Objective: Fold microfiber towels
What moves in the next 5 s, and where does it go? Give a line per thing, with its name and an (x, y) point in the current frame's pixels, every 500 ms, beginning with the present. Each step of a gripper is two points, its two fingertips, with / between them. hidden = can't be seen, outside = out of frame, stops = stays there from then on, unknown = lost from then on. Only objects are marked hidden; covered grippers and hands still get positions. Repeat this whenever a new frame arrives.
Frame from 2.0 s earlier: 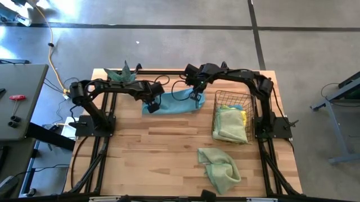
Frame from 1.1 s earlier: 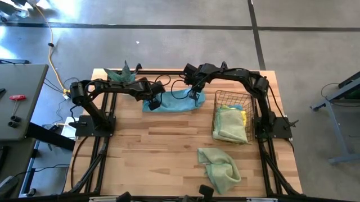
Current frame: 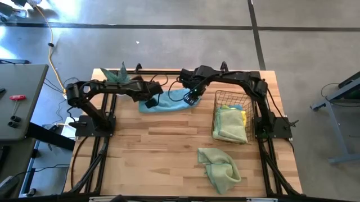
robot's left gripper: (144, 88)/(146, 92) (150, 98)/(151, 103) (144, 105)/(145, 109) stops

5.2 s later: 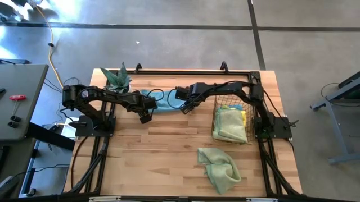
robot's left gripper: (142, 106)/(144, 110) (142, 106)/(144, 110) (142, 106)/(144, 109) (142, 107)/(144, 110) (142, 107)/(144, 111) (142, 107)/(144, 111) (142, 107)/(144, 111) (145, 107)/(147, 111) (153, 106)/(155, 110) (148, 109)/(150, 113) (148, 109)/(150, 113)
robot's right gripper: (191, 106)/(194, 103) (191, 106)/(192, 105) (194, 107)/(194, 107) (197, 109)/(197, 109) (199, 111)/(200, 109) (203, 110)/(203, 110) (205, 110)/(205, 109) (191, 101)/(192, 100) (195, 97)/(196, 96) (194, 99)/(195, 98) (195, 100)/(196, 99)

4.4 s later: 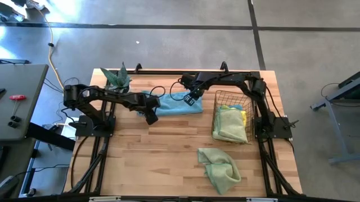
blue microfiber towel: (170, 103) (170, 102) (170, 101) (170, 103) (171, 104) (171, 107) (171, 111) stops
robot's left gripper: (148, 109)/(150, 113) (148, 109)/(150, 113) (148, 110)/(150, 113) (153, 107)/(155, 110) (148, 100)/(151, 103) (145, 109)/(147, 112) (146, 122)/(149, 125) (150, 114)/(153, 117) (150, 116)/(151, 120) (147, 120)/(149, 123) (147, 121)/(149, 124)
robot's right gripper: (195, 97)/(196, 96) (194, 101)/(195, 100) (199, 94)/(199, 93) (188, 97)/(189, 96) (191, 108)/(192, 107) (192, 109)/(193, 108) (191, 107)/(192, 106) (193, 97)/(193, 95) (198, 96)/(199, 95) (196, 96)/(201, 94) (191, 84)/(197, 82)

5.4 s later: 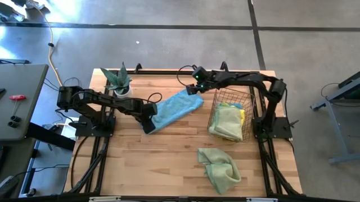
blue microfiber towel: (171, 111) (171, 111) (171, 111) (171, 111) (171, 111) (171, 111) (172, 110) (174, 110) (174, 111) (169, 113) (165, 115)
wire basket with folded towels: (231, 114) (233, 118) (235, 121) stops
robot's right gripper: (191, 91)/(197, 89) (200, 105)/(207, 102) (192, 91)/(198, 88) (195, 94)/(201, 92) (194, 98)/(199, 96) (192, 102)/(196, 100) (193, 102)/(195, 101) (197, 99)/(197, 99) (199, 97)/(199, 97) (181, 104)/(181, 104) (168, 112)/(168, 112)

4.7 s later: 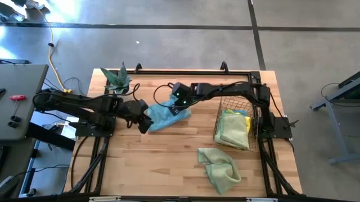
blue microfiber towel: (166, 114) (164, 116) (162, 116) (162, 116) (163, 117) (163, 117) (165, 115) (168, 114) (171, 112) (174, 110) (175, 110)
robot's left gripper: (151, 120)/(154, 123) (155, 123)/(157, 125) (156, 125)/(158, 127) (156, 125)/(157, 128) (146, 123)/(149, 126) (148, 122)/(151, 125) (151, 120)/(153, 122) (156, 115)/(159, 118) (164, 112)/(167, 115) stops
robot's right gripper: (176, 108)/(176, 108) (164, 116)/(164, 116) (160, 118)/(160, 118) (154, 120)/(158, 118) (167, 117)/(171, 113) (191, 107)/(193, 101) (195, 96)/(199, 90) (201, 91)/(205, 84) (207, 78)/(213, 73) (198, 90)/(203, 87) (193, 94)/(198, 93)

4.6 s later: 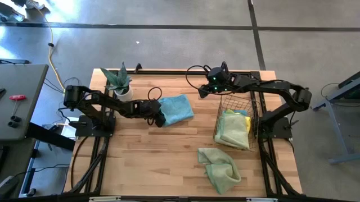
blue microfiber towel: (175, 110) (175, 110) (176, 110) (176, 111) (176, 111) (176, 111) (181, 108) (194, 99) (211, 85) (225, 78) (233, 79)
robot's right gripper: (199, 90)/(204, 87) (191, 95)/(196, 94) (186, 101)/(192, 99) (185, 106)/(190, 103) (183, 112)/(187, 109) (186, 109)/(186, 109) (189, 107)/(189, 107) (200, 97)/(200, 97) (215, 82)/(215, 82) (232, 71)/(232, 71) (245, 73)/(245, 73)

